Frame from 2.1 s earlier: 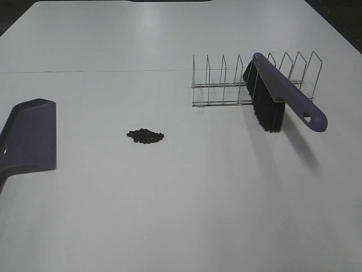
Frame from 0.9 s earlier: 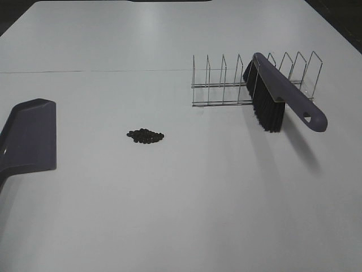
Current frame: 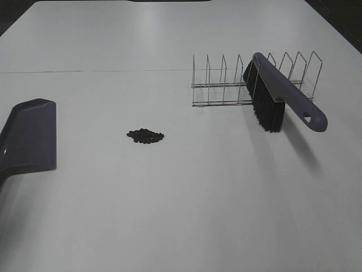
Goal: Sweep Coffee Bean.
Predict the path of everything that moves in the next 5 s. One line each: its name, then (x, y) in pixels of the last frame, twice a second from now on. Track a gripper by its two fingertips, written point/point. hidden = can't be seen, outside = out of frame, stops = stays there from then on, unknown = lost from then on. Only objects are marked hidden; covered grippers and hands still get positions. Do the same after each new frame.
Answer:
dark gray dustpan: (19, 152) (19, 152) (19, 152) (19, 152) (16, 151) (17, 152) (20, 158) (20, 163) stops
left gripper: outside outside outside (13, 186)/(0, 188) (6, 187)/(0, 187) (2, 189)/(0, 187) (1, 195)/(0, 192) (0, 201)/(0, 197) stops
right gripper: outside outside outside outside outside outside outside (326, 57)/(351, 55) (286, 48)/(326, 45) (264, 65)/(302, 62) (259, 86)/(293, 82)

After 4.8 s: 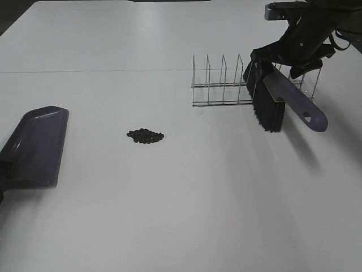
dark gray dustpan: (20, 164) (20, 164) (20, 164) (20, 164) (20, 164) (39, 156) (56, 152) (69, 154) (69, 155) (72, 155) (70, 153)
gray hand brush with black bristles: (278, 95) (279, 95) (282, 95) (302, 75) (320, 95) (309, 118) (279, 132) (219, 134) (164, 139) (126, 129) (131, 101)
pile of dark coffee beans: (145, 136) (145, 136) (145, 136) (145, 136) (145, 136) (145, 136) (145, 136) (145, 136) hidden hidden (107, 137)
left gripper: (0, 202)/(0, 199) (0, 202)/(0, 199) (0, 202)/(0, 199) (0, 202)/(0, 199) (0, 202)/(0, 199) (15, 192)/(4, 188) (31, 186)/(13, 181) (46, 187)/(27, 183) (50, 189)/(31, 184) (55, 190)/(36, 185) (52, 188)/(33, 184)
right gripper: (258, 81)/(293, 78) (260, 92)/(293, 88) (268, 95)/(287, 89) (285, 74)/(306, 68) (301, 92)/(324, 86) (289, 115)/(309, 108) (257, 131)/(275, 123) (198, 134)/(215, 126) (144, 136)/(162, 129) (109, 124)/(127, 119) (115, 99)/(134, 93)

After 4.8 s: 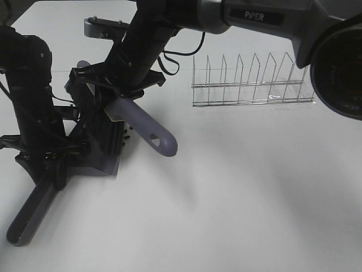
dark gray dustpan: (75, 155) (62, 149) (50, 146) (48, 156) (53, 161) (55, 161) (53, 164) (51, 169) (53, 169) (51, 169) (49, 170)
gray hand brush with black bristles: (115, 112) (154, 85) (189, 68) (178, 113) (134, 134) (112, 114) (149, 84) (153, 113) (132, 138) (149, 124) (149, 125)
pile of dark coffee beans: (110, 138) (101, 137) (93, 137) (93, 141) (82, 142) (61, 143) (56, 147) (54, 151) (55, 151) (53, 151) (51, 151)
left gripper: (59, 190)/(40, 186) (41, 185)/(22, 181) (24, 182)/(7, 178) (21, 194)/(4, 189) (26, 199)/(7, 195) (27, 200)/(7, 196) (23, 205)/(4, 200) (22, 212)/(3, 207) (24, 213)/(5, 208) (20, 213)/(2, 208) (18, 213)/(0, 208)
right gripper: (100, 109)/(119, 104) (137, 85)/(155, 77) (170, 71)/(187, 61) (160, 116)/(175, 107) (115, 133)/(132, 125) (96, 108)/(115, 101) (133, 80)/(152, 73) (134, 114)/(152, 106) (111, 139)/(130, 131) (130, 124)/(148, 116) (130, 124)/(148, 117)

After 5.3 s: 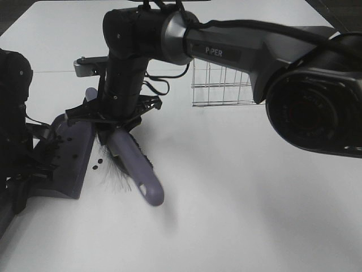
dark gray dustpan: (49, 170) (49, 170) (53, 168) (36, 151) (41, 150) (52, 150) (62, 150) (69, 150) stops
gray hand brush with black bristles: (122, 150) (92, 137) (146, 106) (176, 63) (229, 85) (267, 95) (304, 105) (324, 109) (309, 104) (297, 99) (294, 98)
pile of dark coffee beans: (51, 151) (48, 151) (53, 150) (35, 135) (41, 134) (52, 134) (62, 134) (69, 134) stops
left gripper: (18, 213)/(0, 208) (18, 213)/(0, 208) (23, 211)/(5, 207) (15, 194)/(0, 190) (21, 192)/(3, 189) (33, 191)/(14, 188) (44, 190)/(25, 188) (52, 189)/(32, 187) stops
right gripper: (102, 144)/(121, 138) (77, 127)/(98, 123) (128, 104)/(148, 95) (154, 57)/(177, 49) (206, 84)/(228, 76) (246, 94)/(268, 86) (286, 103)/(307, 97) (308, 108)/(329, 102) (294, 102)/(313, 97) (283, 96)/(302, 91) (278, 93)/(302, 92)

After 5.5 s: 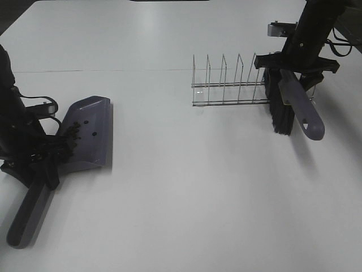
dark gray dustpan: (69, 151) (74, 147) (79, 143) stops
pile of dark coffee beans: (70, 135) (73, 132) stops
left gripper: (53, 190)/(32, 188) (60, 184)/(39, 183) (67, 177)/(46, 178) (72, 170)/(41, 173) (77, 162)/(36, 168) (57, 140)/(11, 141) (33, 140)/(1, 139) (5, 169)/(0, 168) outside outside outside
right gripper: (274, 91)/(301, 92) (287, 59)/(324, 60) (300, 28)/(346, 27) outside outside outside outside outside outside outside outside

